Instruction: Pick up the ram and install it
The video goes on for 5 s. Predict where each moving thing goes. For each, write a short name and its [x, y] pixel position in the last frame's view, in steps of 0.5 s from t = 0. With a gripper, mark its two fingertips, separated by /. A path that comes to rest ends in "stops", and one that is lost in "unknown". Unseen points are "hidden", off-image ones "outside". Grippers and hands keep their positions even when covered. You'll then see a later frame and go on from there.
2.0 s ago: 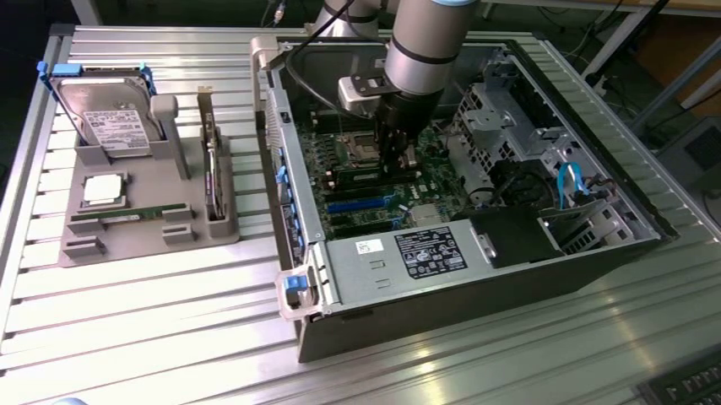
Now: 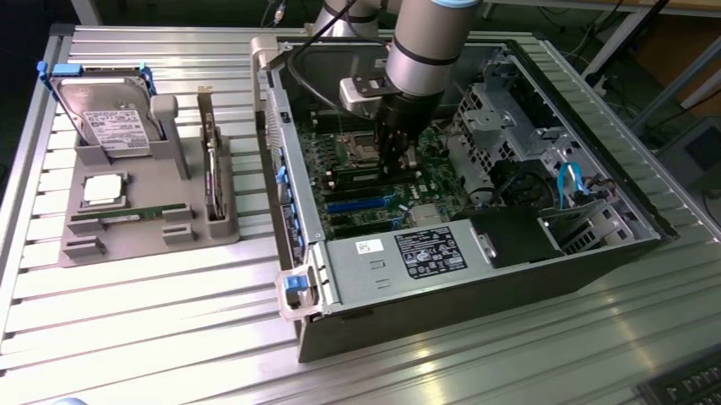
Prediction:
black robot gripper: [385, 174]/[384, 170] [385, 175]/[384, 170] [385, 176]/[384, 171] [385, 176]/[384, 172] [385, 177]/[384, 172] [385, 177]/[384, 172] [387, 181]/[383, 168] [388, 181]/[382, 165] [389, 179]/[383, 163] [392, 172]/[386, 156] [394, 165]/[389, 150]

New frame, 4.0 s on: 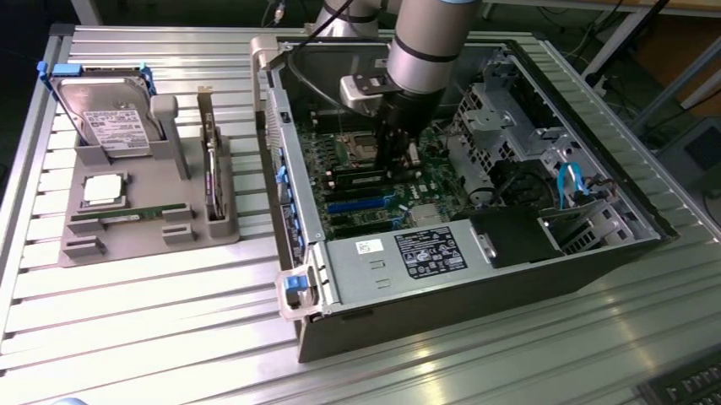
black robot gripper: [389, 179]/[383, 163] [392, 172]/[386, 156] [394, 165]/[389, 150] [396, 161]/[390, 146] [397, 160]/[391, 145] [397, 160]/[391, 145] [394, 157]/[392, 149] [397, 155]/[396, 151] [408, 155]/[407, 150] [418, 154]/[417, 150] [421, 157]/[420, 153]

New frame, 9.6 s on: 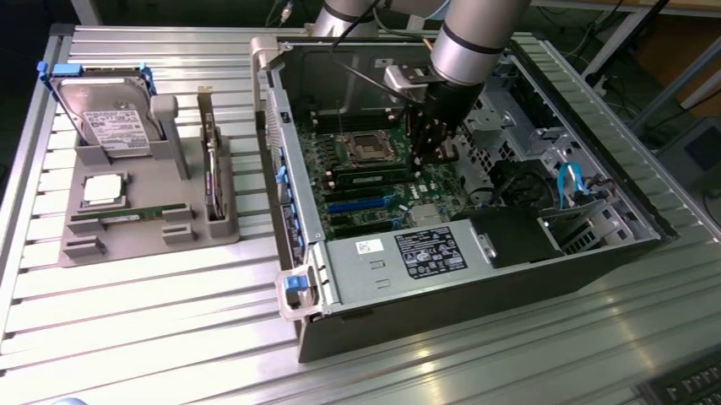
black robot gripper: [417, 166]/[416, 162] [416, 165]/[415, 161] [415, 164]/[413, 160] [413, 163]/[412, 159] [413, 163]/[412, 159] [408, 164]/[407, 159] [401, 164]/[400, 160] [393, 165]/[391, 160] [384, 166]/[383, 161] stops

